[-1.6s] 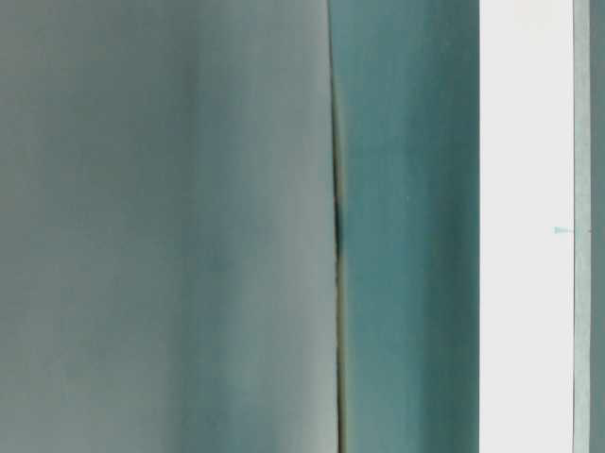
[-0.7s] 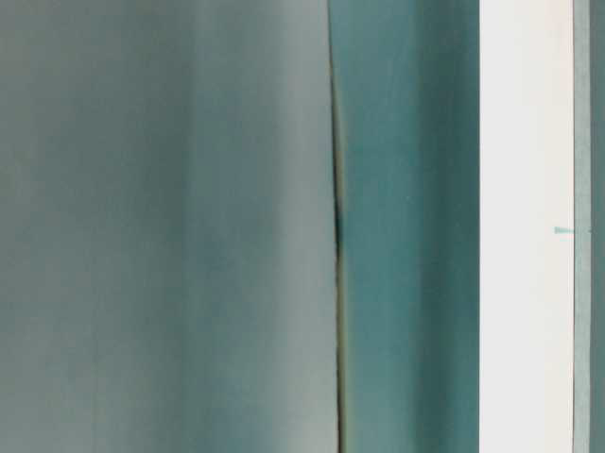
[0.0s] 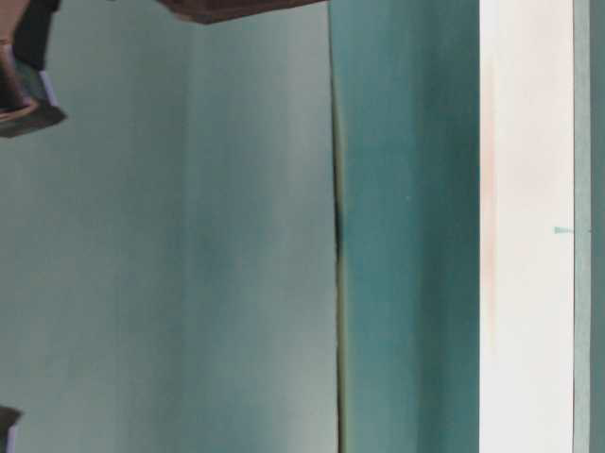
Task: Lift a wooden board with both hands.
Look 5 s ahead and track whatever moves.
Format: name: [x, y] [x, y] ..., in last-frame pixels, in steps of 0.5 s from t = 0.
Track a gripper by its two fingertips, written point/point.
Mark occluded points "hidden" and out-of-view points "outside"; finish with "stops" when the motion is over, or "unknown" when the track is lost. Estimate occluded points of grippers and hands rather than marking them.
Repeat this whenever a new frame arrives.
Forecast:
white wooden board: [527, 230] [527, 230] [527, 230] [527, 230] [527, 230] [521, 230] [477, 226] [393, 229] [308, 220] [241, 214] [160, 208]
right gripper: outside outside [562, 0]/[492, 1] [561, 0]/[510, 2] [560, 0]/[534, 0] [560, 0]/[534, 0] outside outside outside outside outside

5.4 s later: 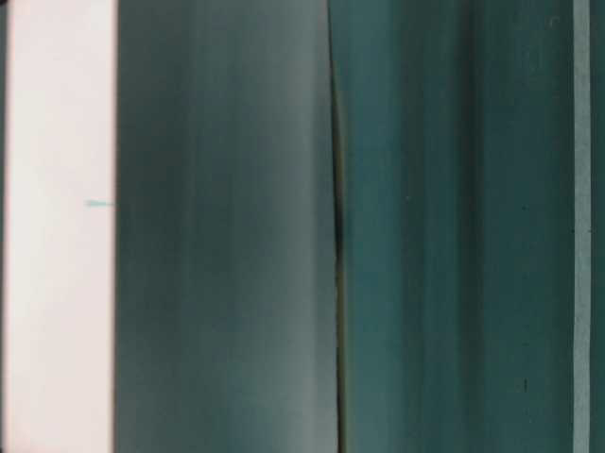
white wooden board: [60, 206] [5, 215] hidden hidden hidden [1, 226] [99, 218] [212, 217] [288, 221] [363, 226] [436, 233]
left gripper: outside outside outside outside outside outside [128, 451]/[113, 447] [235, 451]/[221, 451] [318, 451]/[303, 451] [400, 451]/[383, 451] [473, 451]/[456, 451]
right gripper: outside outside outside outside outside outside [135, 2]/[123, 14] [257, 7]/[242, 19] [324, 14]/[309, 26] [391, 18]/[375, 31] [465, 27]/[447, 38]

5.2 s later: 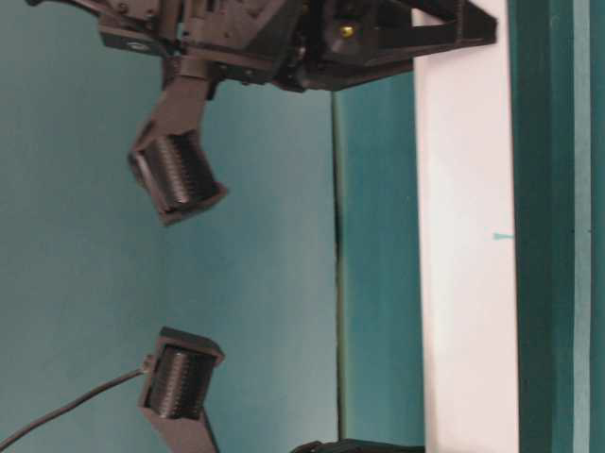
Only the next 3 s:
white wooden board: [466, 236] [488, 234] [510, 232] [523, 229] stops
left gripper: [503, 451]/[486, 451] [523, 451]/[505, 451] [544, 451]/[523, 451] [557, 451]/[535, 450] [559, 451]/[537, 448] [562, 451]/[488, 439] [532, 451]/[469, 429]
right gripper: [496, 30]/[477, 42] [521, 27]/[500, 39] [545, 24]/[523, 37] [561, 21]/[537, 35] [564, 18]/[539, 33] [568, 15]/[501, 49] [554, 15]/[479, 58]

